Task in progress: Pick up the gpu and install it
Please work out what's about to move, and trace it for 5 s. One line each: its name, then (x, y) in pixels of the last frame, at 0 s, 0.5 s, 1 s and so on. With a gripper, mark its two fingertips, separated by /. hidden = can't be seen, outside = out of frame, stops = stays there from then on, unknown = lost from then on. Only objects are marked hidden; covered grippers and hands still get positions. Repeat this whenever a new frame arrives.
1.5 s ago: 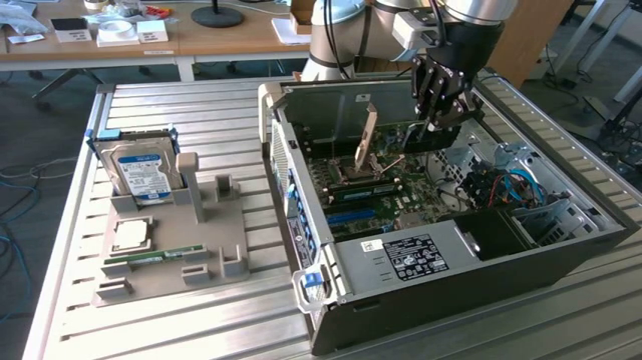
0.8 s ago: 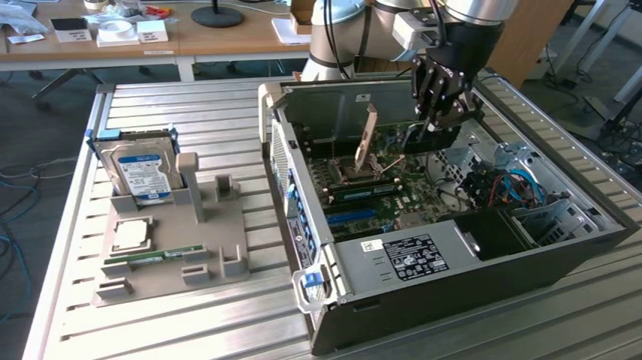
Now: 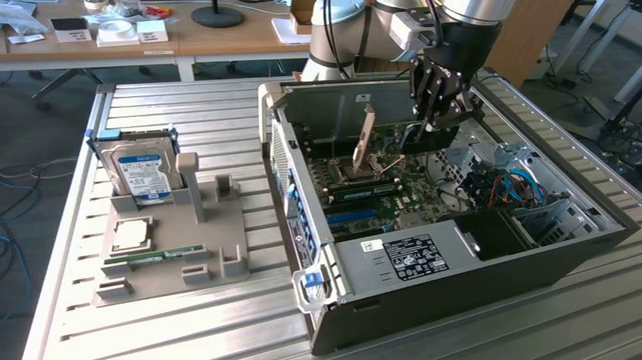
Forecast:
graphics card with metal bracket: (405, 141) (405, 142) (405, 143) (404, 143) (404, 144) (404, 145) (403, 146) (403, 147) (402, 148) (401, 150) (399, 153)

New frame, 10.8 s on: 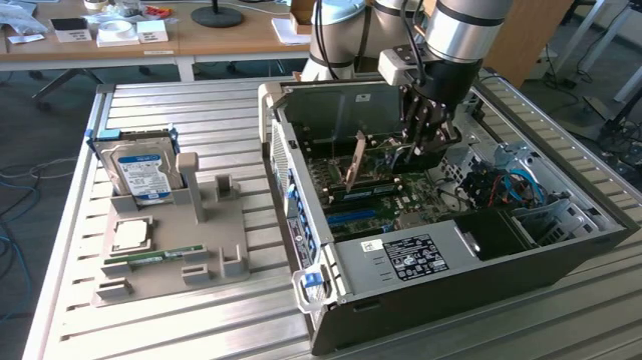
graphics card with metal bracket: (394, 162) (394, 162) (394, 163) (392, 166) (390, 168) (389, 169) stops

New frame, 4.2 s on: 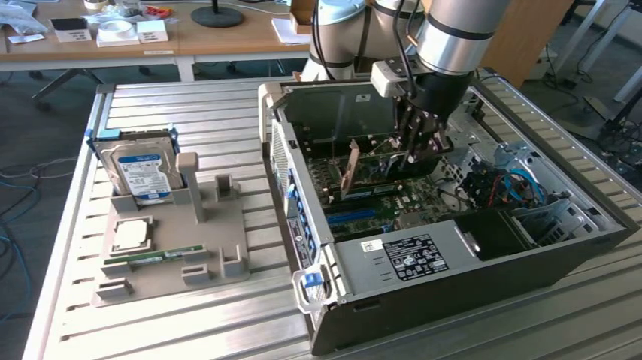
graphics card with metal bracket: (388, 170) (386, 172) (384, 173) (382, 175) (378, 177) (378, 177) (377, 177) (375, 178) stops
gripper: (402, 160)/(407, 168) (401, 161)/(406, 169) (400, 163)/(405, 170) (398, 165)/(402, 172) (394, 167)/(399, 175) (394, 167)/(398, 175) (394, 167)/(398, 175) (391, 168)/(396, 175) (390, 169)/(395, 176) stops

